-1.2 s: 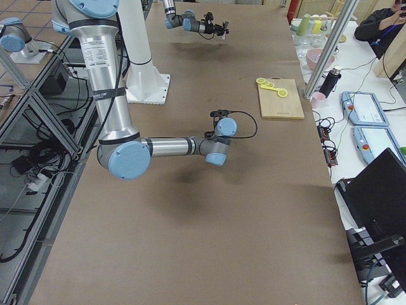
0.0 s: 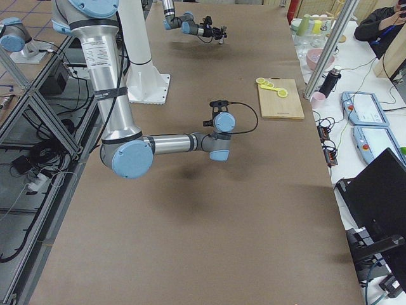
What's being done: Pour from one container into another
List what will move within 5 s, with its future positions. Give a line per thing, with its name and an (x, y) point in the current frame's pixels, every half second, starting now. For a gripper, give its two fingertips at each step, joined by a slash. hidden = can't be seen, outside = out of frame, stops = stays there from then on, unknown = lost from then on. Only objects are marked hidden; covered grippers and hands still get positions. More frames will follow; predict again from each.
robot's left gripper: (227, 36)/(228, 37) (225, 34)/(227, 39) (221, 31)/(223, 37) (218, 27)/(219, 32) (218, 21)/(219, 27) (220, 22)/(222, 28) (237, 21)/(240, 30) (264, 10)/(265, 19) outside/(264, 5) outside outside
robot's right gripper: (209, 124)/(225, 122) (223, 108)/(239, 108) (244, 90)/(261, 94) (272, 90)/(288, 97) (285, 110)/(298, 120) (272, 131)/(280, 145) (257, 149)/(260, 167) (247, 171)/(247, 191) (242, 190)/(240, 211) (239, 193)/(237, 214) (239, 194)/(237, 215)

